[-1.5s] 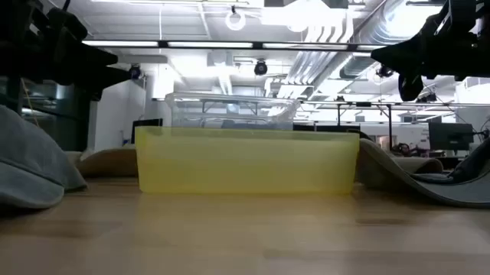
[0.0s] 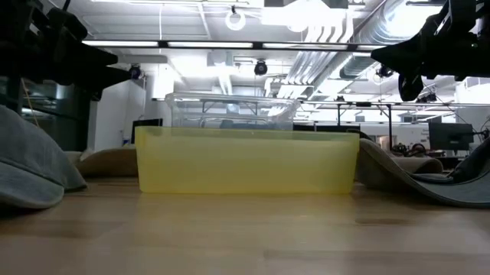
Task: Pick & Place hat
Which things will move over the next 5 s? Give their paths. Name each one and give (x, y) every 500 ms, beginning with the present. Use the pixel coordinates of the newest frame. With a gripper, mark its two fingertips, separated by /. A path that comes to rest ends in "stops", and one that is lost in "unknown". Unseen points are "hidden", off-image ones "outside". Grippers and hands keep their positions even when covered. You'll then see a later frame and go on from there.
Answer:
robot's left gripper: (131, 80)/(120, 67) (131, 80)/(120, 67) (131, 80)/(120, 67) (131, 80)/(120, 67) (130, 79)/(119, 64) (131, 44)/(126, 22) (110, 45)/(103, 23) (79, 48)/(76, 21) (34, 61)/(25, 35) outside outside

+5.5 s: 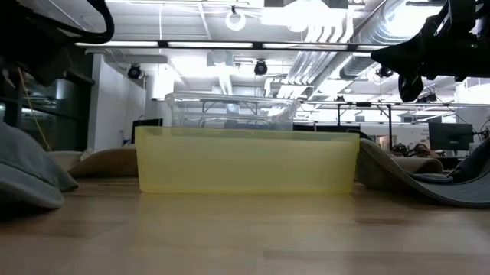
gray baseball cap: (21, 170) (20, 167) (21, 127) (42, 68) (78, 44) (110, 37) (143, 30) (167, 33) (180, 53) (199, 67) (219, 81)
robot's left gripper: outside outside outside outside outside outside (170, 2)/(170, 2) (176, 20)/(176, 20) (187, 41)/(187, 41) (208, 56)/(208, 56) (224, 63)/(224, 63)

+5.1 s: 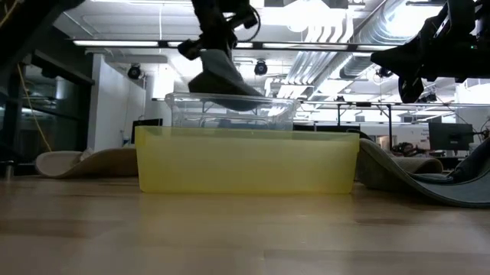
gray baseball cap: (223, 84) (227, 89) (230, 91) (229, 91) (227, 95) (226, 96) (226, 96) (226, 96) (226, 96) (225, 101) (222, 107)
robot's left gripper: (227, 66)/(227, 66) (227, 73)/(227, 73) (231, 75)/(231, 75) (231, 74)/(231, 74) (229, 76)/(233, 74) (219, 83)/(238, 76) (220, 74)/(233, 69) (227, 70)/(228, 70) (243, 65)/(243, 65) (235, 83)/(235, 83) (228, 104)/(228, 104)

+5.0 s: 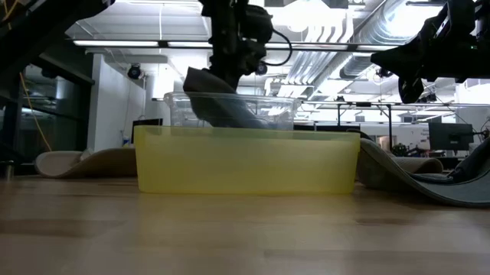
gray baseball cap: (222, 106) (217, 115) (215, 116) (215, 116) (215, 116) (215, 116) (215, 116) (215, 117) (212, 114) (215, 113) (224, 113)
robot's left gripper: (228, 103)/(228, 103) (229, 117)/(229, 117) (236, 99)/(236, 99) (228, 85)/(228, 85) (220, 90)/(231, 87) (215, 105)/(234, 100) (221, 111)/(236, 107) (228, 109)/(228, 109) (225, 87)/(225, 87) (229, 83)/(229, 83) (226, 71)/(226, 71)

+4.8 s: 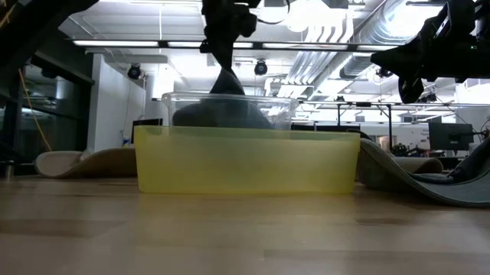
gray baseball cap: (222, 112) (227, 115) (232, 119) (235, 125) stops
robot's left gripper: (226, 71)/(226, 71) (225, 67)/(225, 67) (223, 85)/(223, 85) (225, 92)/(225, 92) (228, 90)/(228, 90) (224, 94)/(227, 88) (231, 65)/(237, 49) (273, 34)/(283, 8) (264, 6)/outside (240, 12)/(245, 3) (232, 34)/(237, 24)

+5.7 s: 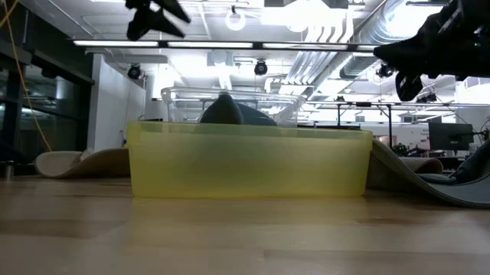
yellow plastic tray: (248, 161) (248, 161) (248, 161) (248, 161) (248, 161) (248, 161) (248, 161) (246, 161) (238, 161) (230, 161) (224, 161)
dark blue baseball cap: (449, 175) (449, 175) (449, 175) (449, 175) (449, 175) (449, 175) (449, 175) (448, 175) (443, 175) (437, 175) (433, 176)
robot's left gripper: (185, 38)/(191, 27) (176, 29)/(179, 17) (168, 33)/(170, 21) (166, 28)/(167, 15) (165, 26)/(165, 12) (154, 36)/(154, 23) (147, 41)/(147, 29) (147, 42)/(146, 29) (146, 41)/(146, 28) (145, 38)/(144, 25) (145, 38)/(144, 24)
robot's right gripper: (375, 50)/(375, 50) (388, 40)/(388, 40) (412, 57)/(413, 58) (457, 80)/(481, 89) (446, 110)/(485, 116) (438, 121)/(481, 124) (486, 122)/outside outside (462, 167)/outside (441, 171)/outside (418, 167)/(464, 171)

